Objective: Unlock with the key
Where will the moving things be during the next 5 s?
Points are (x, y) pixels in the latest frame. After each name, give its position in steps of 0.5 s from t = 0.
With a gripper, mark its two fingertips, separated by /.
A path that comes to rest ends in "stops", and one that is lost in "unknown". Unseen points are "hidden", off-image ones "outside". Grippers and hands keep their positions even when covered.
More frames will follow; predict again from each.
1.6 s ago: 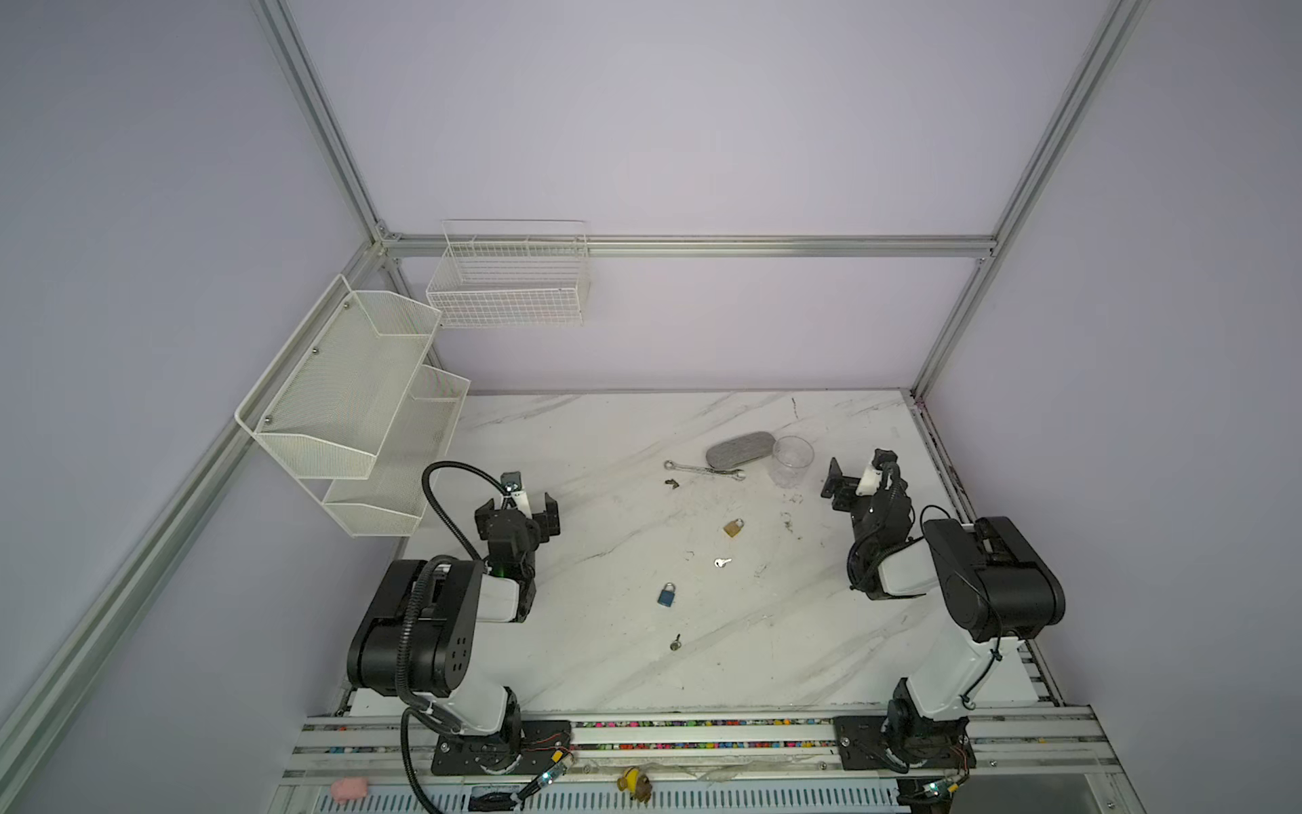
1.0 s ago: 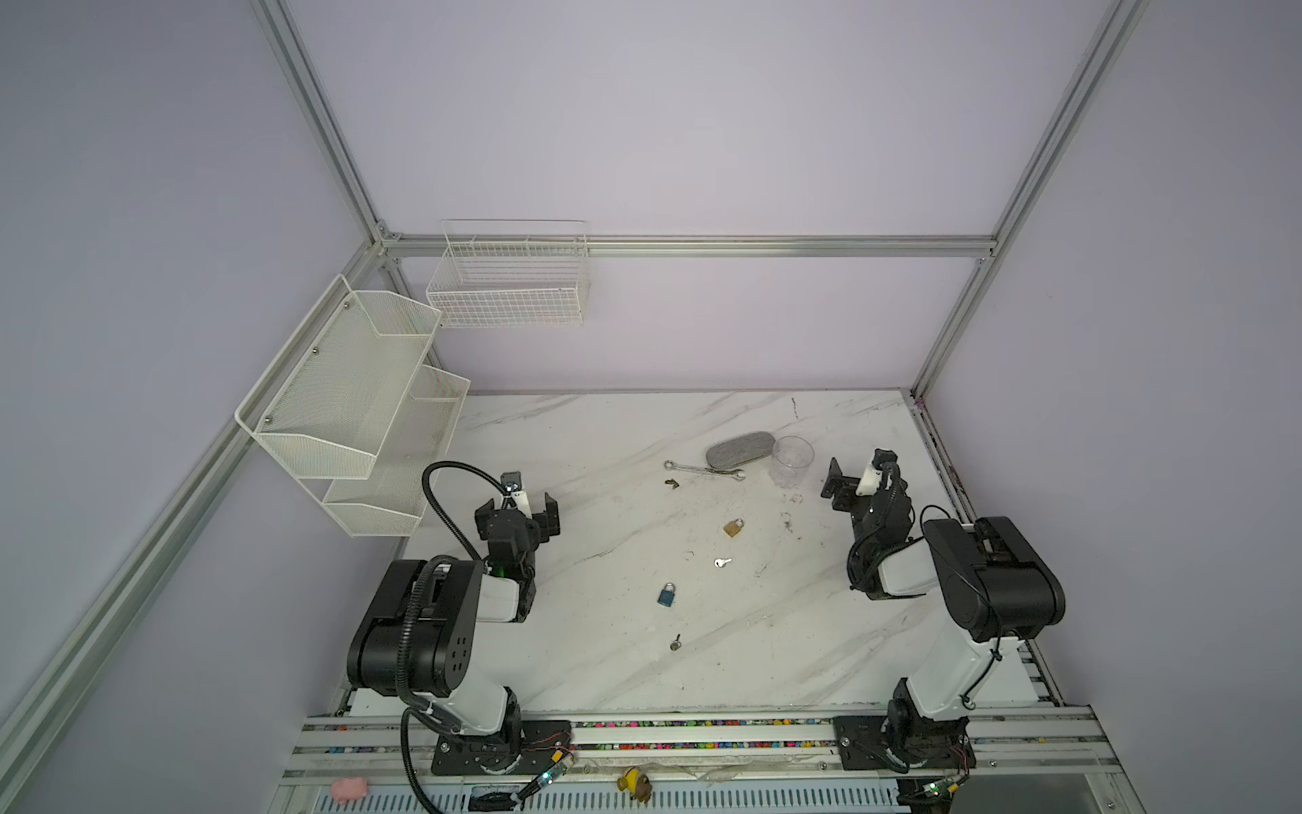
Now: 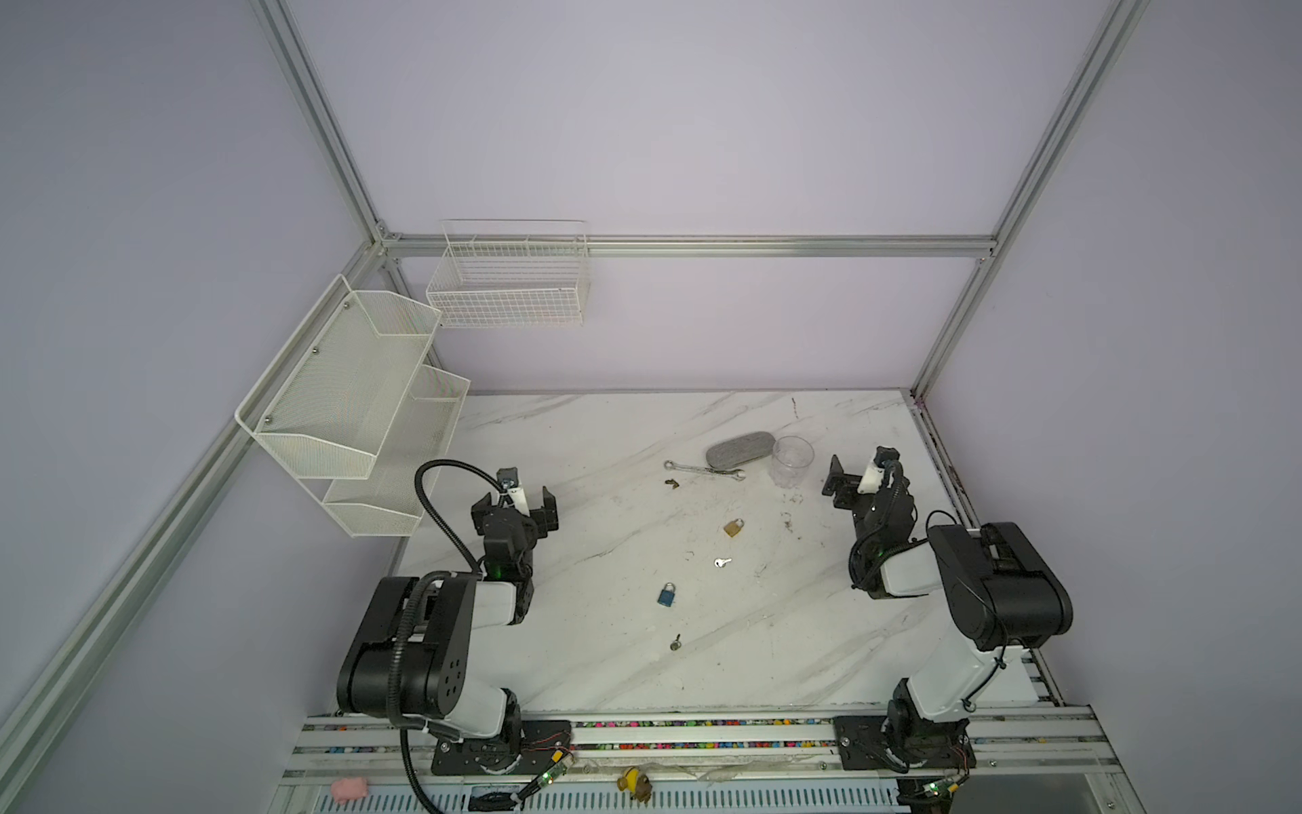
robot's left gripper: (492, 495)/(544, 490) (481, 489)/(536, 482) (474, 504)/(521, 478) (516, 523)/(557, 498) (582, 544)/(624, 529) (613, 551)/(658, 542) (617, 551)/(663, 541) (614, 547)/(660, 536) (615, 548)/(660, 536) (625, 548)/(670, 536) (628, 551)/(673, 540)
robot's right gripper: (833, 457)/(881, 463) (849, 439)/(897, 451) (844, 428)/(882, 450) (806, 448)/(843, 468) (735, 506)/(773, 514) (710, 551)/(746, 557) (701, 558)/(737, 562) (676, 554)/(713, 555) (699, 545)/(726, 548) (715, 556)/(727, 557) (716, 558)/(725, 559)

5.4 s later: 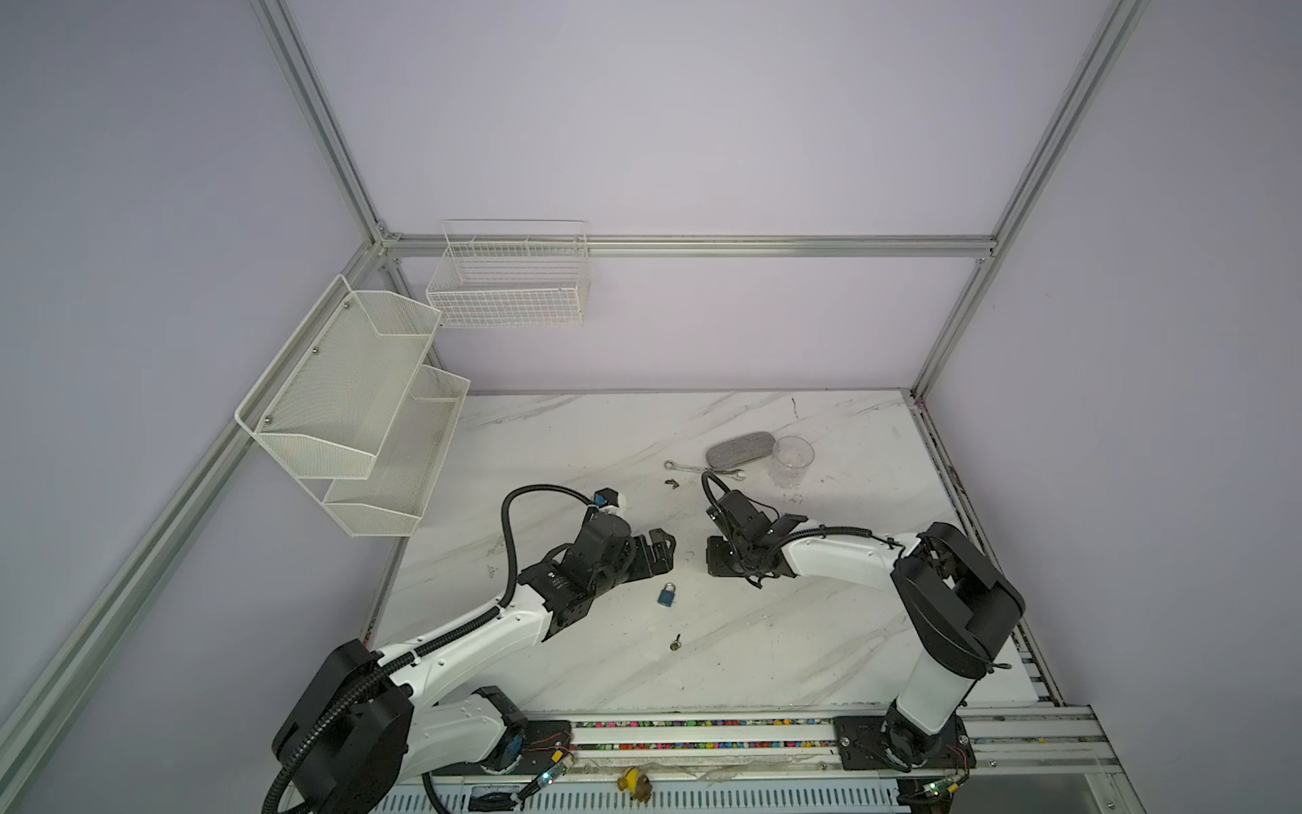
robot's left gripper: (628, 552)/(673, 541) (629, 553)/(674, 542) (629, 553)/(674, 541) (631, 550)/(675, 536) (636, 546)/(678, 531) (634, 542)/(676, 526) (626, 537)/(667, 519) (624, 536)/(665, 517) (625, 536)/(665, 517) (627, 537)/(667, 517) (646, 538)/(674, 507)
robot's right gripper: (713, 561)/(721, 561) (710, 562)/(716, 562) (706, 566)/(708, 566) (702, 565)/(703, 565) (702, 558)/(703, 558) (697, 549)/(708, 549) (688, 559)/(702, 559) (689, 562)/(703, 562) (695, 561)/(701, 561) (697, 560)/(698, 560) (700, 522)/(702, 522)

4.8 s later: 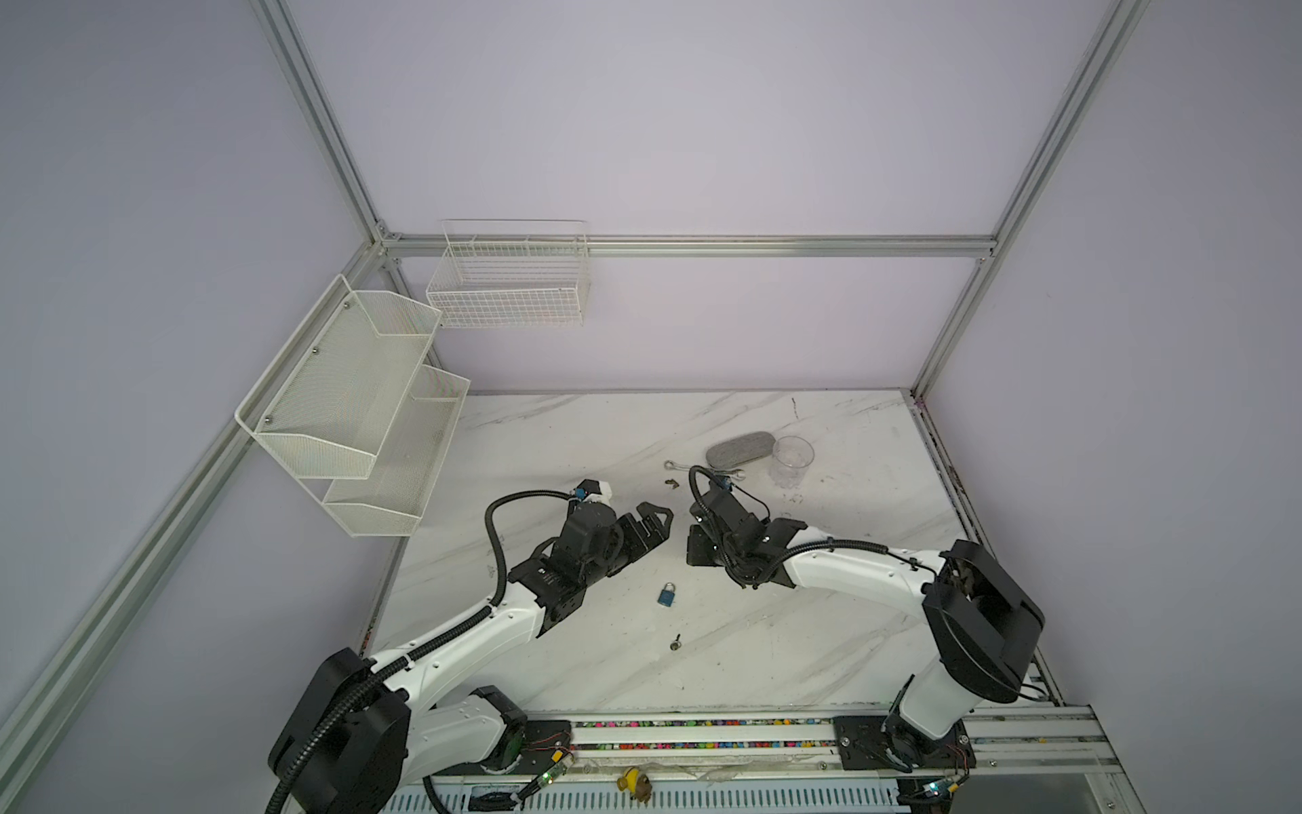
small silver key: hidden (690, 484) (682, 480) (675, 477) (672, 478) (672, 477) (673, 474) (673, 471) (672, 470) (672, 465) (677, 454)
robot's left gripper: (635, 539)/(670, 513) (660, 530)/(679, 492) (674, 504)/(683, 462) (676, 495)/(682, 452) (675, 487)/(678, 447) (672, 478)/(673, 450) (673, 474)/(673, 456) (672, 473)/(673, 468) (673, 472)/(673, 470) (663, 469)/(663, 467) (674, 451)/(675, 451)
robot's right gripper: (697, 541)/(698, 541) (700, 500)/(701, 500) (679, 479)/(680, 479) (671, 475)/(672, 475) (666, 478)/(667, 478) (677, 479)/(678, 479) (677, 478)/(679, 478) (682, 474)/(683, 474) (680, 476)/(686, 475) (680, 476)/(701, 474) (688, 474)/(699, 475)

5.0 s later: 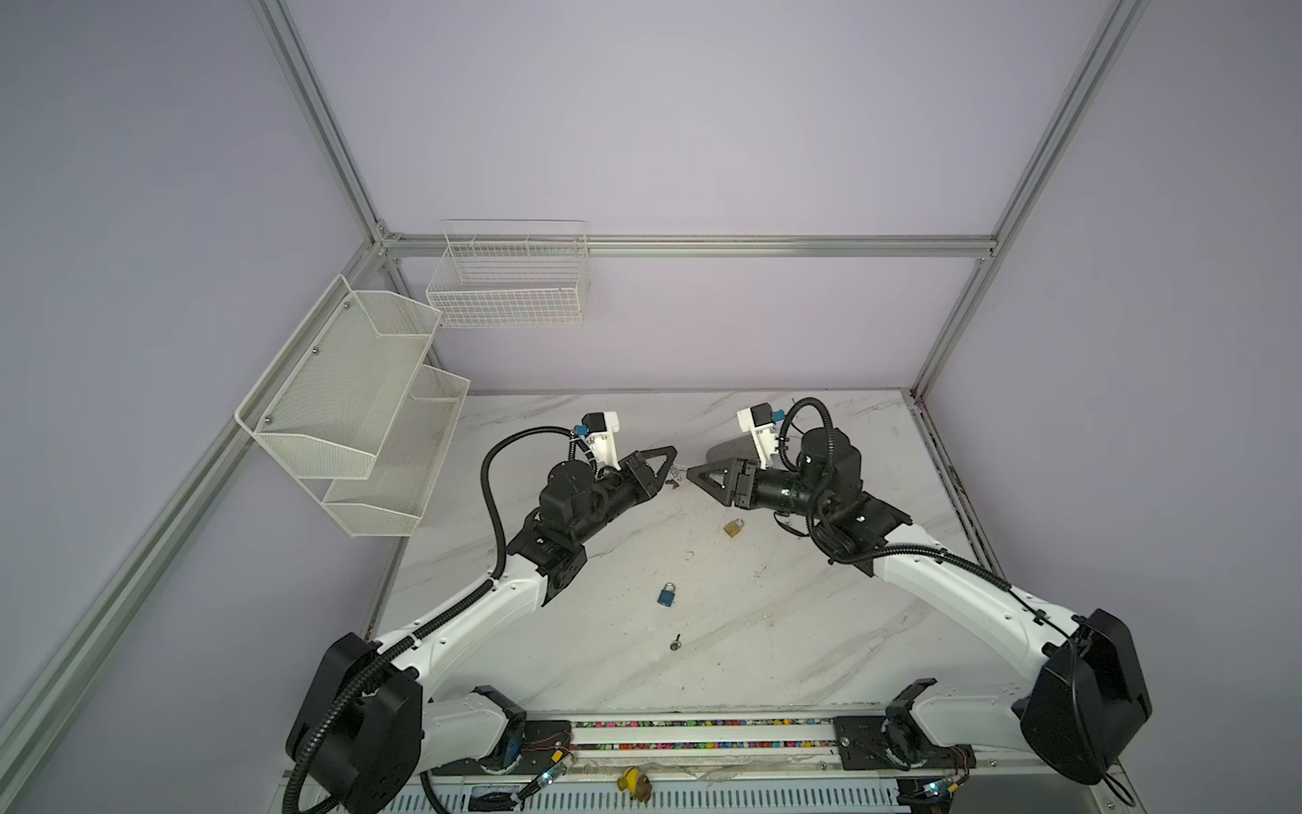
small silver key: (677, 454) (683, 453) (686, 452) (686, 452) (686, 453) (691, 456) (720, 463) (768, 494) (791, 504) stops
robot's left gripper: (674, 451)/(675, 451) (683, 445)/(684, 445) (686, 444)/(686, 444) (686, 445)/(687, 444) (687, 445)/(688, 444) (682, 444)/(692, 444) (668, 439)/(694, 435) (683, 482)/(719, 482) (713, 502)/(749, 511) (717, 518)/(749, 528) (727, 526)/(753, 535)
robot's right gripper: (688, 474)/(699, 475) (685, 467)/(689, 468) (684, 469)/(686, 470) (684, 468)/(685, 469) (683, 468)/(684, 468) (687, 469)/(687, 469) (725, 470)/(725, 470) (780, 505)/(781, 506) (795, 511)/(796, 512) stops

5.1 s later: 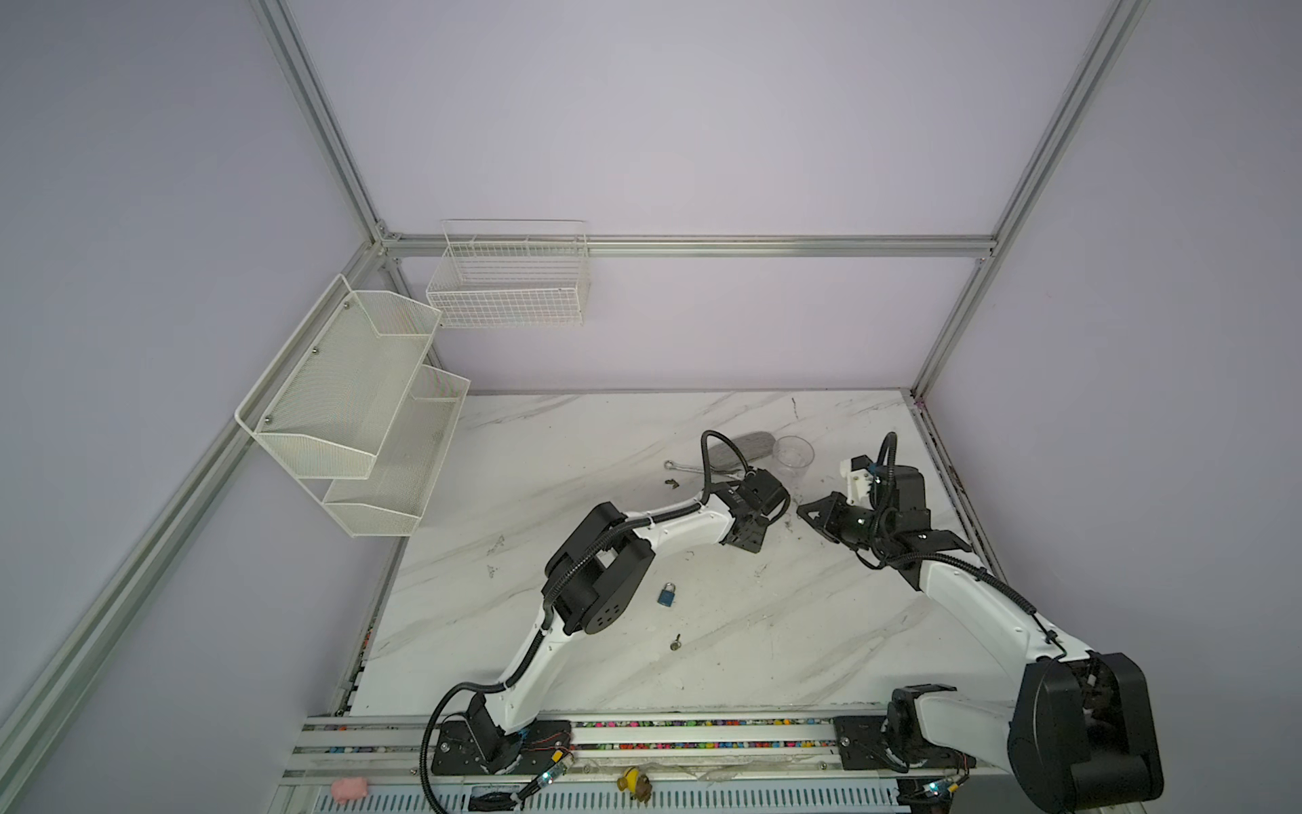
small silver key: (797, 503) (797, 503) (797, 503) (797, 501) (799, 497) (770, 500) (735, 513) (707, 524) (689, 529) stops
robot's left gripper: (727, 528)/(753, 536) (732, 529)/(752, 535) (734, 530)/(749, 534) (731, 529)/(742, 531) (719, 527)/(730, 529) (694, 521)/(706, 518) (692, 522)/(702, 515) (680, 519)/(689, 510) stops
robot's right gripper: (799, 510)/(801, 511) (800, 510)/(801, 511) (799, 510)/(800, 511) (799, 511)/(800, 511) (803, 504)/(804, 504) (774, 505)/(775, 505) (737, 523)/(739, 523) (703, 537)/(705, 537) (691, 535)/(692, 535) stops

